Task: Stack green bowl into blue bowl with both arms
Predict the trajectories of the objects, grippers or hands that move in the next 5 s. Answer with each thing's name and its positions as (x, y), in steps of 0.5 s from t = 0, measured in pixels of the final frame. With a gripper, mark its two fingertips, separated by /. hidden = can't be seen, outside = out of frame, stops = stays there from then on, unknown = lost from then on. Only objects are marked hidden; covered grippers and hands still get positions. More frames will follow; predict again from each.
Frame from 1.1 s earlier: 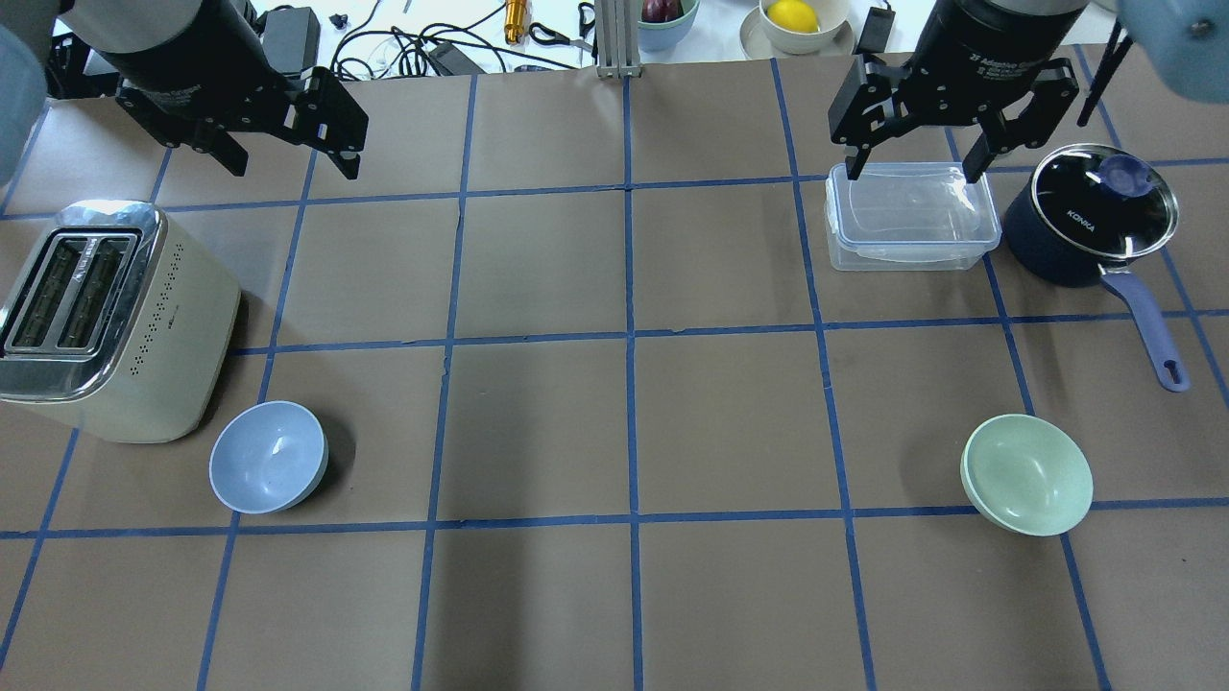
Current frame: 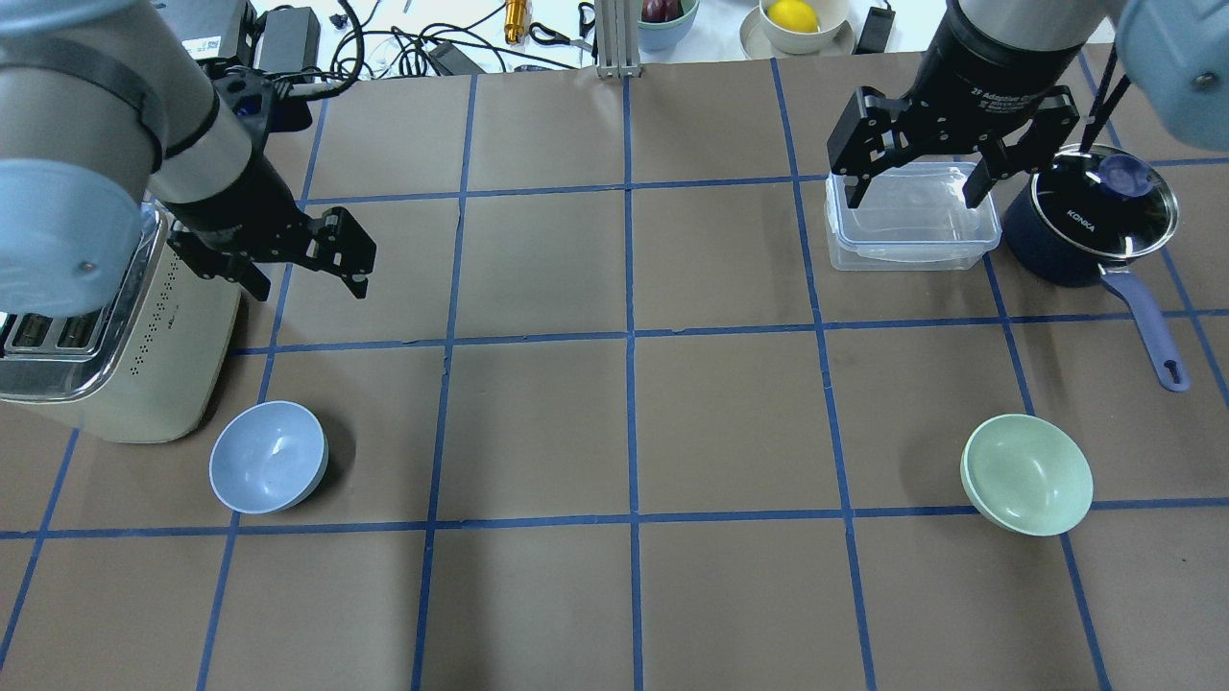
blue bowl: (269, 457) (269, 457) (269, 457) (321, 428) (385, 392) (471, 375) (570, 370) (607, 367) (613, 365) stops
robot's left gripper: (271, 295)/(360, 292) (285, 394)/(360, 391) (302, 446)/(372, 445) (317, 454)/(331, 455) (389, 401)/(392, 401) (551, 354)/(555, 353) (640, 350)/(643, 349) (632, 319)/(653, 313) (457, 242)/(530, 236) (295, 197)/(384, 203) (269, 185)/(362, 193)
robot's right gripper: (854, 199)/(962, 200) (855, 200)/(964, 200) (858, 200)/(967, 200) (867, 199)/(976, 197) (924, 195)/(1031, 187) (1074, 203)/(1177, 191) (1125, 237)/(1221, 224) (1125, 342)/(1208, 337) (1040, 435)/(1118, 434) (1047, 470)/(1105, 464) (1080, 461)/(1083, 461)

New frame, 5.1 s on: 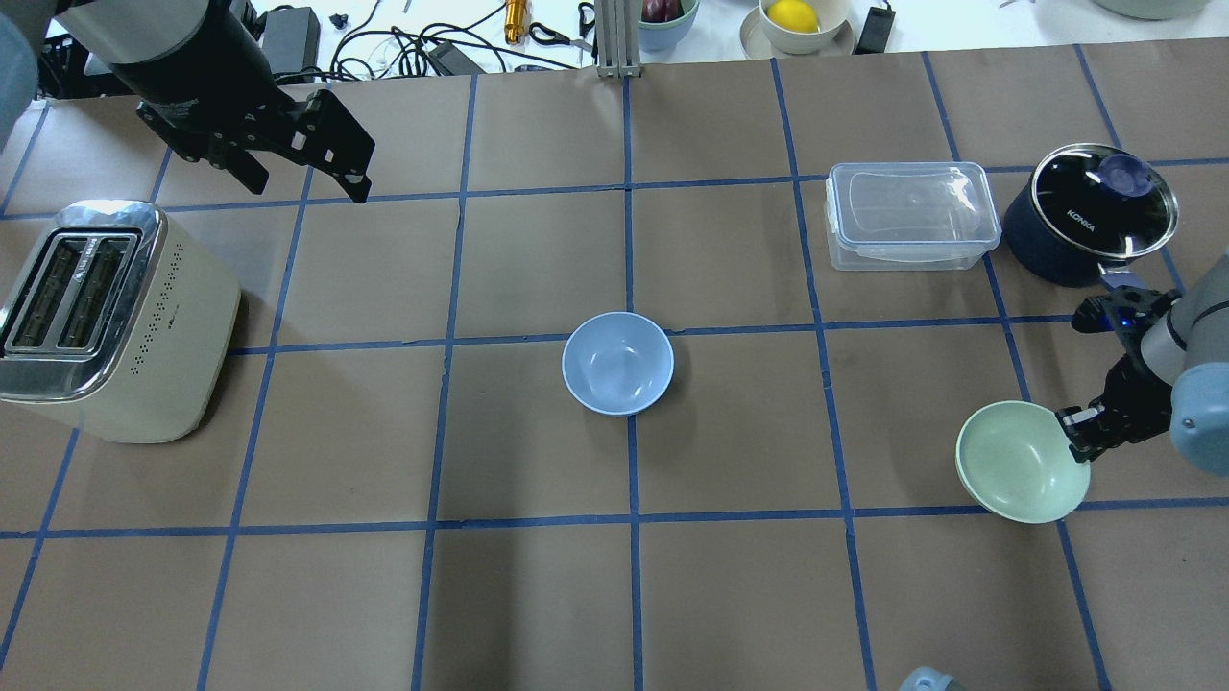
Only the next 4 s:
green bowl: (1022, 461) (910, 349) (749, 328) (624, 326) (615, 344) (612, 354) stops
robot's left gripper: (266, 186)/(360, 194) (244, 191)/(344, 195) stops
robot's right gripper: (1078, 453)/(1080, 453) (971, 352)/(973, 353) (774, 320)/(777, 321) (676, 342)/(679, 343) (670, 359)/(673, 359) (667, 361)/(672, 362) (666, 299)/(730, 311) (742, 214)/(838, 218) (871, 189)/(977, 180)

